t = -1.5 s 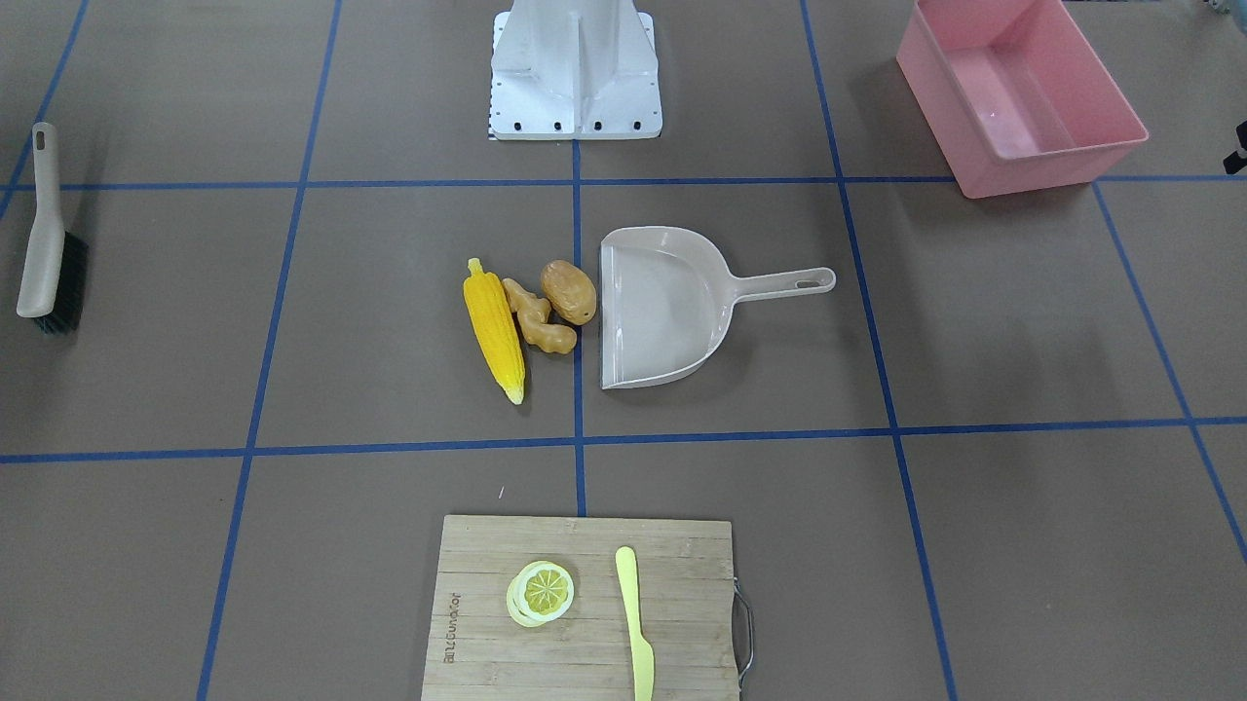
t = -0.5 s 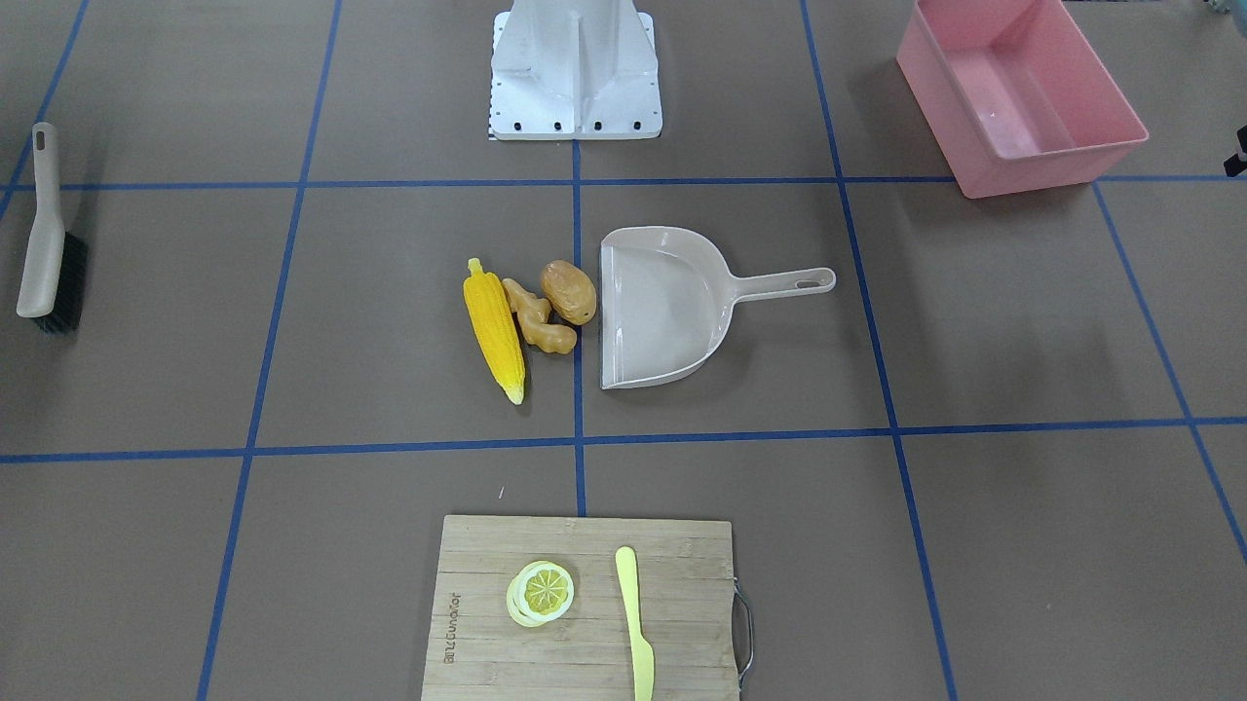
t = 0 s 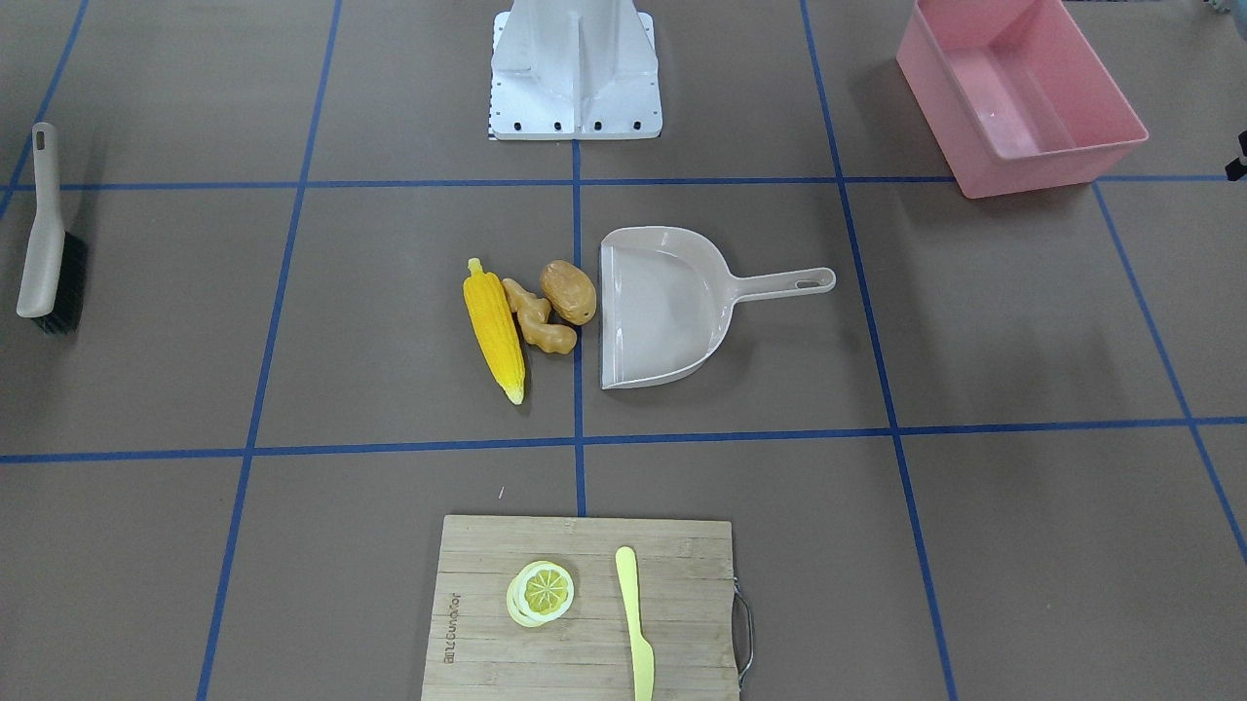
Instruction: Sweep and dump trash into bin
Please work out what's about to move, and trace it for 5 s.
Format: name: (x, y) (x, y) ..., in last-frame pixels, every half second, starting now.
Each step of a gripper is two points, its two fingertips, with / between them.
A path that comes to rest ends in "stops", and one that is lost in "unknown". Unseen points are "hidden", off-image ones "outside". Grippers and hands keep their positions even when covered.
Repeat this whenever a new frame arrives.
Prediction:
robot's left gripper: outside/(1226, 177) outside/(1229, 183) outside/(1232, 184) outside/(1238, 182) outside/(1242, 187) outside/(1244, 179) outside/(1220, 185) (1104, 276)/(1037, 226) (922, 269)/(882, 210) (884, 279)/(867, 227) (869, 265)/(855, 212)
robot's right gripper: outside outside outside outside outside outside (34, 194)/outside (43, 194)/outside (57, 191)/outside (74, 188)/(5, 199) (85, 185)/(18, 196)

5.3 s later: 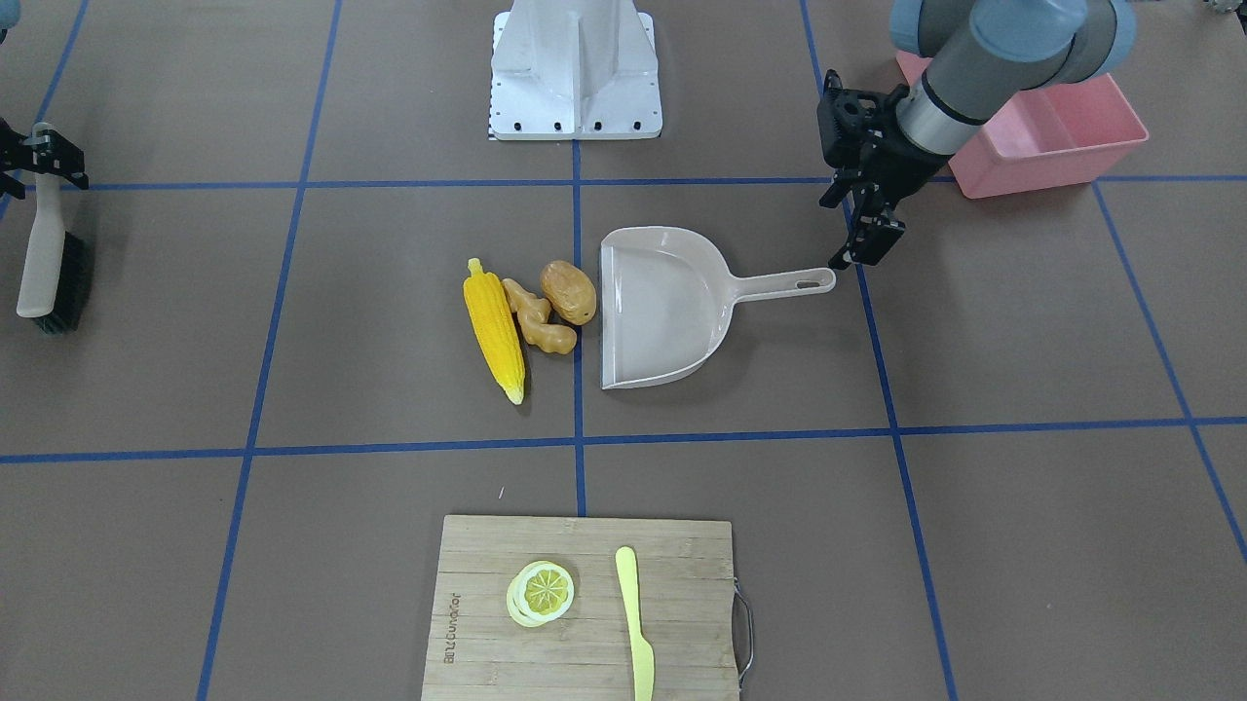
white hand brush with black bristles: (49, 245) (55, 243) (64, 244) (94, 271) (124, 298) (162, 320) (256, 314) (351, 308) (419, 296) (476, 281) (512, 278)
yellow corn cob: (495, 331) (495, 331) (495, 331) (495, 331) (495, 331) (495, 331) (495, 331) (495, 331) (506, 328) (521, 324) (548, 323)
ginger root: (538, 321) (538, 321) (538, 321) (538, 321) (538, 321) (538, 321) (538, 321) (538, 321) (546, 321) (559, 321) (588, 321)
brown potato: (569, 292) (569, 292) (569, 292) (569, 292) (569, 292) (569, 292) (569, 292) (569, 292) (575, 289) (583, 283) (601, 272)
robot's left gripper: (831, 270)/(821, 213) (793, 288)/(785, 227) (798, 310)/(785, 251) (796, 321)/(781, 263) (766, 306)/(755, 249) (752, 302)/(742, 246) (758, 310)/(747, 254) (764, 311)/(749, 255) (768, 310)/(752, 254) (778, 311)/(762, 258) (779, 311)/(763, 261)
robot's right gripper: (92, 185)/(30, 194) (88, 188)/(59, 193) (87, 186)/(68, 190) (92, 188)/(73, 192) (125, 222)/(106, 228) (185, 254)/(165, 260) (306, 245)/(285, 249) (381, 230)/(362, 233) (433, 244)/(414, 247) (482, 220)/(464, 223) (511, 215)/(494, 218)

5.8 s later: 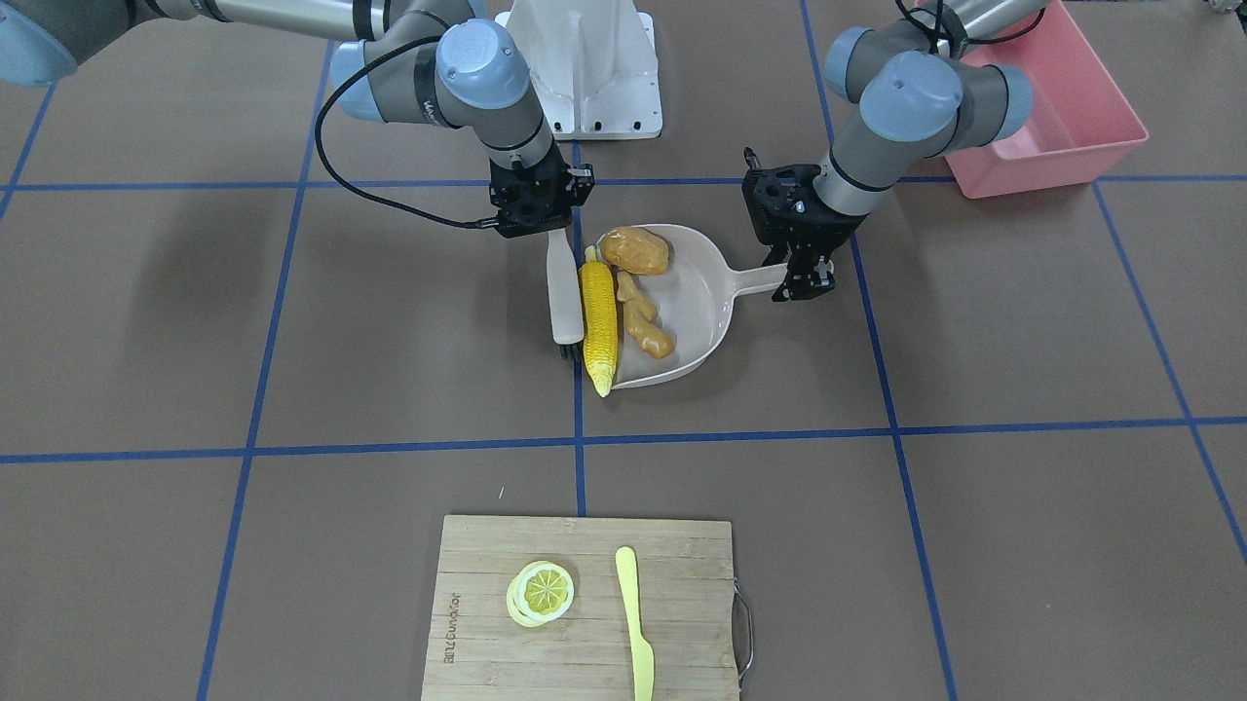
white hand brush with black bristles: (563, 278) (594, 264) (605, 258) (613, 253) (582, 265) (539, 275) (413, 278) (287, 282) (168, 283) (91, 275) (59, 270)
white dustpan: (682, 302) (684, 300) (685, 302) (686, 304) (683, 304) (682, 302) (698, 289) (713, 276) (747, 264) (885, 257) (1014, 233)
yellow corn cob: (598, 321) (627, 316) (638, 316) (647, 317) (638, 321) (634, 322) (652, 312) (670, 302) (709, 293) (865, 286) (1008, 264)
ginger root: (643, 319) (665, 327) (671, 329) (676, 331) (673, 330) (673, 328) (692, 318) (712, 308) (752, 298) (906, 287) (1047, 260)
brown potato: (635, 251) (673, 260) (680, 265) (684, 269) (681, 268) (680, 265) (695, 252) (710, 239) (741, 226) (863, 214) (982, 190)
robot's left gripper: (771, 298)/(765, 280) (767, 292)/(764, 282) (766, 288)/(765, 285) (766, 286)/(765, 285) (763, 283)/(763, 282) (760, 280)/(760, 280) (752, 274)/(752, 273) (754, 264)/(754, 263) (833, 226)/(832, 225) (960, 196)/(959, 196) (1048, 160)/(1047, 160)
robot's right gripper: (571, 220)/(554, 223) (608, 212)/(591, 215) (628, 201)/(612, 205) (631, 202)/(615, 206) (602, 211)/(586, 215) (570, 211)/(552, 215) (467, 209)/(448, 213) (321, 216)/(302, 220) (197, 219)/(178, 222) (107, 209)/(88, 210) (96, 210)/(77, 211)

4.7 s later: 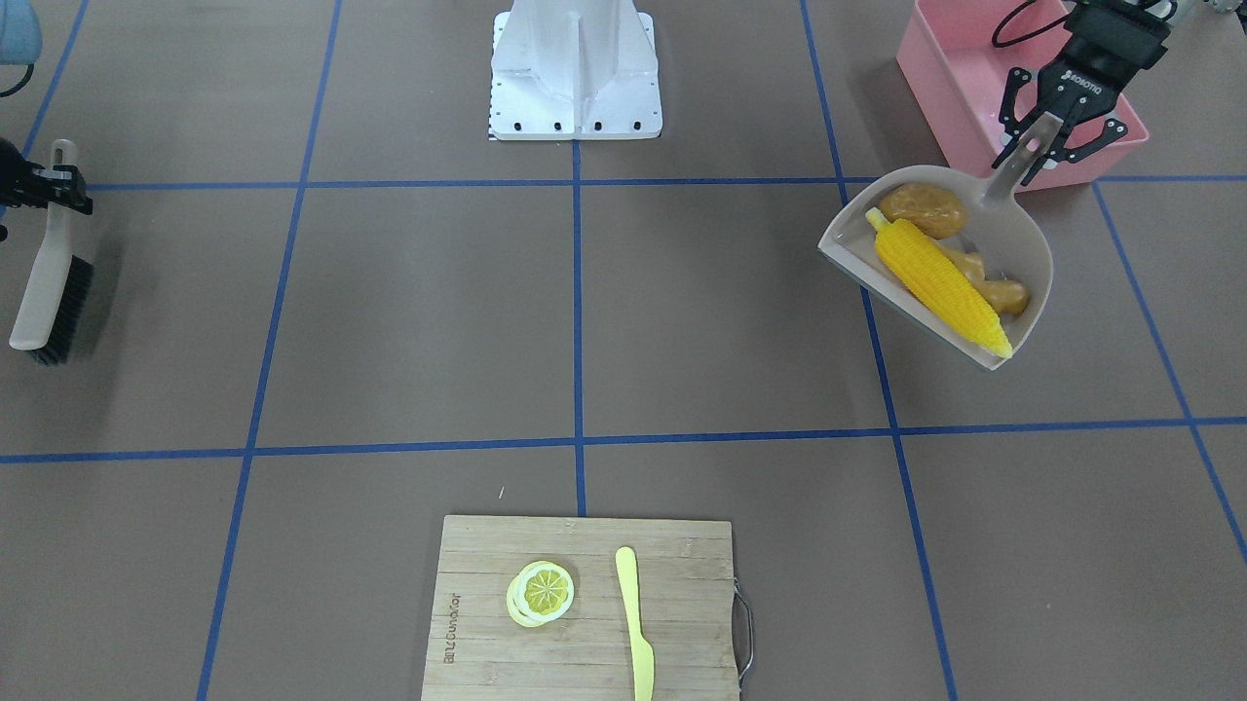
white dustpan: (951, 253) (1072, 215) (1084, 153) (1086, 88) (1088, 51) (1090, 43) (1093, 35) (1093, 39) (1092, 46) (1087, 55) (1020, 88)
yellow corn cob: (939, 282) (1071, 248) (1078, 181) (1075, 110) (1058, 83) (1027, 102) (995, 120) stops
ginger root: (980, 282) (1108, 239) (1118, 173) (1117, 105) (1100, 81) (1067, 104) (1034, 127) stops
brown potato: (922, 208) (1037, 174) (1054, 111) (1063, 46) (1049, 20) (1009, 37) (970, 54) (964, 57) (969, 55) stops
robot's left gripper: (1004, 181)/(1003, 181) (1103, 136)/(1102, 136) (1159, 60)/(1157, 59) outside outside outside outside outside outside outside (1167, 8)/(1166, 7)
robot's right gripper: (96, 210)/(77, 211) (100, 209)/(82, 210) (112, 206)/(93, 207) (121, 206)/(84, 209) (132, 204)/(67, 209) (108, 219)/(42, 225) (34, 247)/outside outside outside outside outside

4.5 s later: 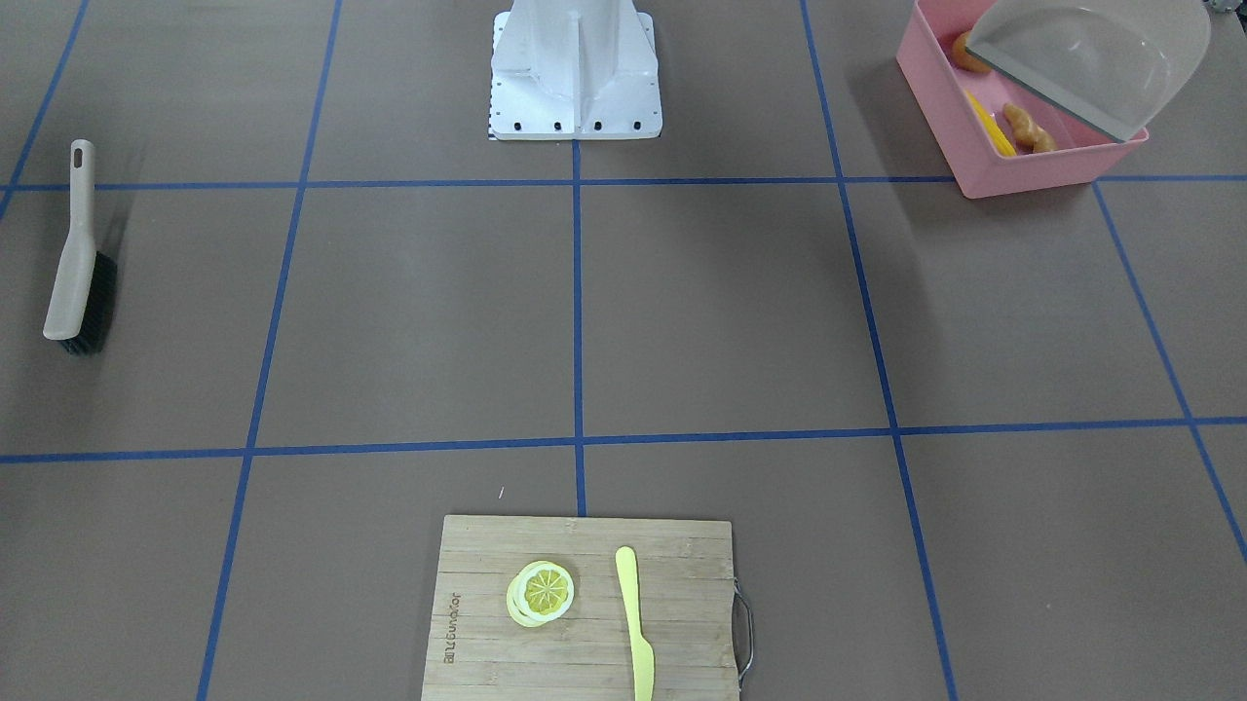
white dustpan: (1091, 53) (1024, 86) (957, 119) (892, 153) (830, 190) (767, 228) (722, 257) (714, 267) (707, 277) (703, 284) (700, 290)
robot's left gripper: outside (1170, 4)/(1169, 3) (1090, 78)/(1089, 78) (979, 119)/(979, 118) (876, 153)/(876, 153) (825, 208)/(825, 207) (816, 235)/(816, 234) (805, 252)/(804, 252) (793, 265)/(793, 264) (788, 271)/(788, 271) (782, 275)/(781, 273)

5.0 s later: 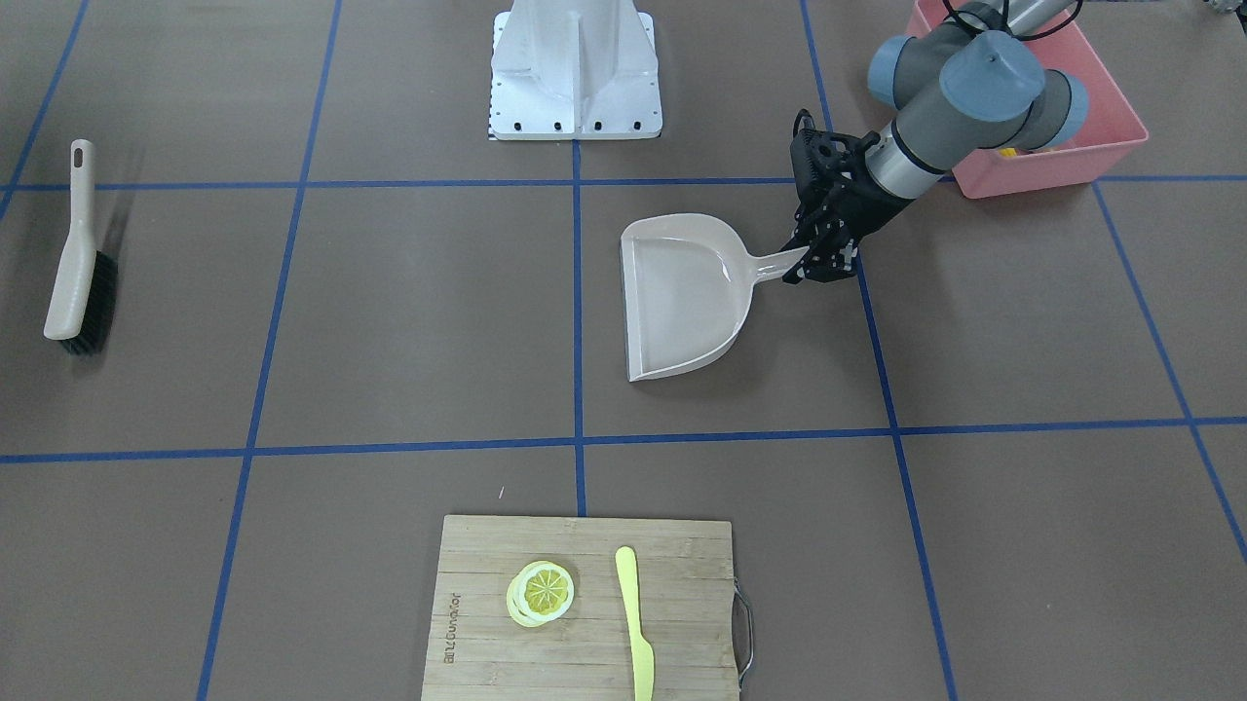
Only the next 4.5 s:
robot's left gripper: (782, 276)/(781, 273) (785, 288)/(779, 249) (879, 320)/(846, 260) (1121, 321)/(1047, 276) outside/(1245, 217) outside outside outside outside outside

